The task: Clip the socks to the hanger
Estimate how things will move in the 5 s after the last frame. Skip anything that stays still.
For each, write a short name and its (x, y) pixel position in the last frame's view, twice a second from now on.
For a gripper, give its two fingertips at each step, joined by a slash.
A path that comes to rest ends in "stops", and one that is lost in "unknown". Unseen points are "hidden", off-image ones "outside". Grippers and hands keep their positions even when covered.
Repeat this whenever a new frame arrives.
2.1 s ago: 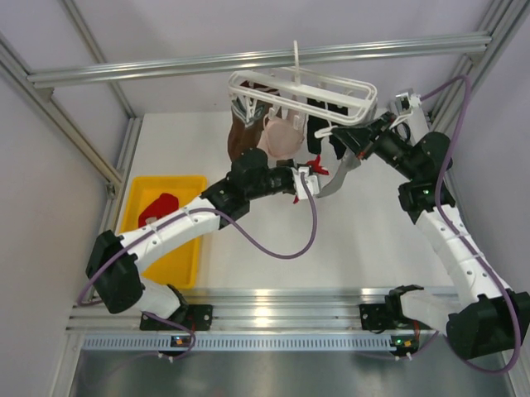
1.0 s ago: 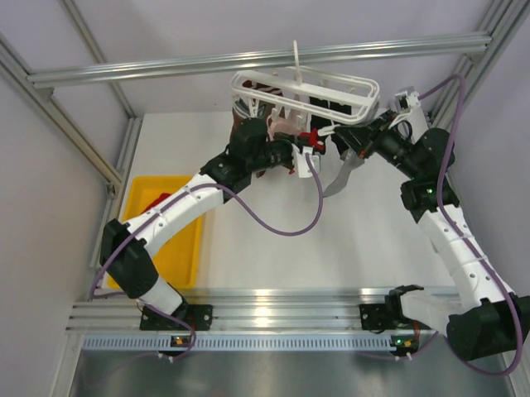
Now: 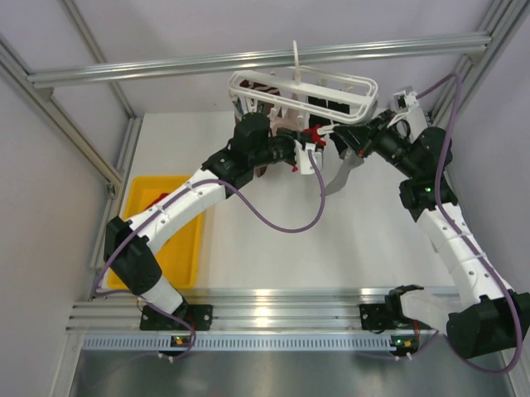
red patterned sock: (309, 145) (311, 145) (313, 143) (314, 144) (314, 144) (317, 147) (323, 151) (328, 155) (328, 156) (328, 156) (318, 157)
robot's left gripper: (313, 136)/(313, 136) (315, 136)/(315, 136) (318, 134)/(318, 134) (319, 135)/(319, 135) (321, 134)/(321, 134) (321, 133)/(321, 133) (319, 132)/(320, 139) (299, 139)/(304, 155) (272, 133)/(285, 149) (290, 122)/(304, 139) (297, 118)/(307, 128)
robot's right gripper: (335, 127)/(336, 127) (334, 127)/(335, 126) (335, 127)/(336, 126) (335, 127)/(336, 126) (330, 132)/(337, 129) (326, 136)/(339, 130) (329, 131)/(338, 128) (332, 131)/(342, 128) (335, 132)/(350, 126) (335, 141)/(353, 127) (333, 142)/(348, 131)

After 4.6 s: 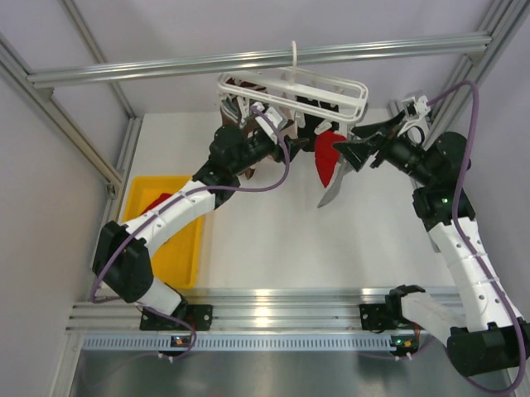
red patterned sock: (328, 156) (318, 158) (320, 159) (321, 159) (322, 159) (321, 156) (317, 154) (320, 155) stops
robot's left gripper: (293, 122)/(307, 138) (299, 119)/(305, 126) (301, 127)/(304, 132) (298, 131)/(300, 135) (298, 133)/(300, 136) (301, 136)/(301, 136) (292, 137)/(299, 145) (283, 139)/(299, 157) (280, 118)/(303, 133) (294, 114)/(301, 118) (299, 121)/(305, 126)
robot's right gripper: (335, 142)/(353, 128) (332, 142)/(346, 130) (321, 141)/(333, 130) (305, 137)/(317, 124) (304, 128)/(314, 118) (305, 130)/(315, 127) (307, 131)/(317, 127) (312, 129)/(324, 124) (314, 129)/(327, 125) (314, 129)/(328, 124) (312, 128)/(324, 123)

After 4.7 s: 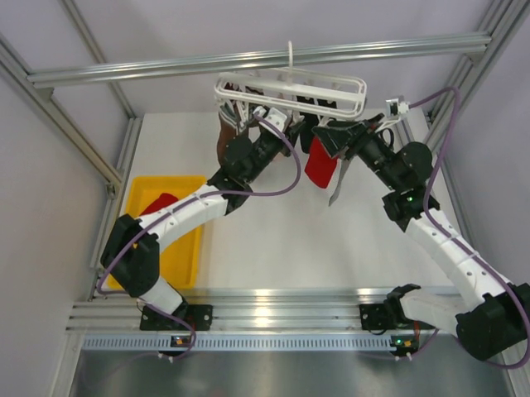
robot's left gripper: (297, 116)/(304, 121) (296, 120)/(301, 126) (301, 126)/(304, 131) (303, 126)/(306, 132) (305, 126)/(308, 131) (305, 127)/(308, 132) (288, 137)/(299, 151) (293, 127)/(305, 144) (299, 125)/(302, 129) (304, 125)/(307, 129) (305, 125)/(308, 129)
robot's right gripper: (314, 127)/(328, 122) (305, 131)/(316, 125) (301, 127)/(308, 120) (302, 122)/(309, 113) (300, 123)/(305, 117) (302, 120)/(303, 119) (304, 117)/(304, 117) (301, 118)/(301, 117) (300, 118)/(301, 117) (301, 116)/(312, 111) (309, 113)/(317, 113)

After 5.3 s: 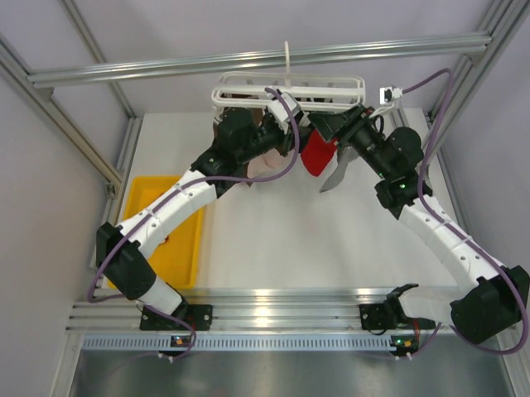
red patterned sock: (320, 150) (320, 148) (322, 150) (325, 151) (327, 153) (331, 154) stops
red patterned sock: (157, 219) (157, 219) (157, 219) (157, 219) (157, 219) (157, 219) (157, 219) (158, 214) (160, 206) (165, 203) (171, 203)
robot's left gripper: (306, 126)/(309, 129) (309, 126)/(312, 130) (304, 129)/(316, 144) (238, 136)/(255, 145) (153, 200)/(168, 205) (155, 213)/(153, 237) (163, 221)/(159, 241) (166, 236)/(166, 236) (169, 198)/(169, 198) (137, 178)/(137, 178) (166, 197)/(168, 197)

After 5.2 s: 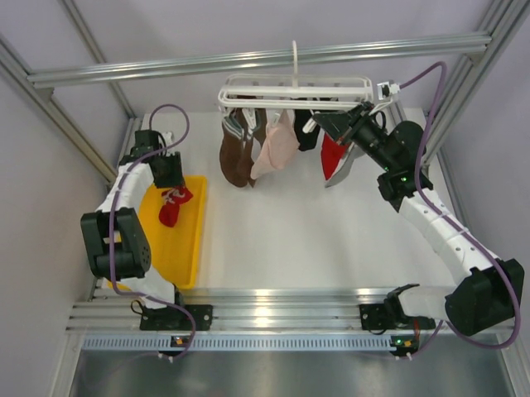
white clip hanger: (296, 94) (301, 95) (307, 95) (309, 95) (308, 94) (306, 94) (304, 93) (304, 93) (305, 93) (302, 93) (298, 93)
red patterned sock: (174, 203) (175, 211) (172, 214) (169, 220) (167, 226) (165, 227) (165, 227) (171, 211) (179, 193) (220, 182) (278, 178)
robot's left gripper: (175, 186)/(185, 185) (162, 185)/(176, 186) (165, 219)/(170, 221) (146, 223)/(159, 227) (170, 206)/(183, 212) (169, 211)/(179, 218) (166, 200)/(179, 208) (174, 209)/(185, 216) (180, 204)/(180, 204) (224, 165)/(224, 165) (289, 167)/(289, 167)

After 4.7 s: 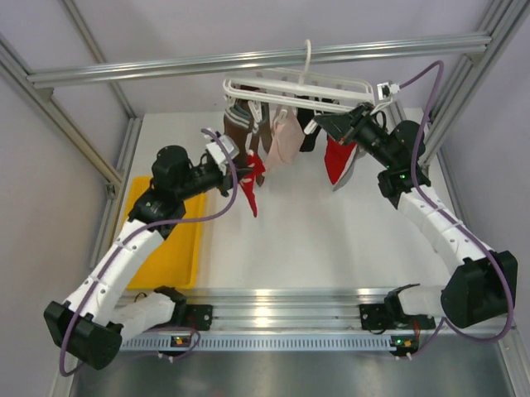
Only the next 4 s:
red patterned sock: (252, 179) (288, 169) (297, 163) (301, 162) (303, 160) (304, 159) (310, 152) (317, 146) (312, 156)
robot's left gripper: (252, 168)/(252, 168) (297, 153)/(297, 153) (302, 149)/(302, 149) (305, 145)/(305, 145) (306, 142)/(306, 142) (308, 141)/(308, 141) (300, 136)/(314, 149) (271, 150)/(295, 169) (201, 160)/(228, 165)
robot's right gripper: (317, 116)/(317, 116) (316, 116)/(317, 116) (315, 116)/(315, 116) (314, 117)/(314, 116) (314, 116)/(314, 116) (310, 120)/(315, 118) (310, 123)/(319, 120) (320, 145)/(335, 136) (338, 186)/(363, 167)

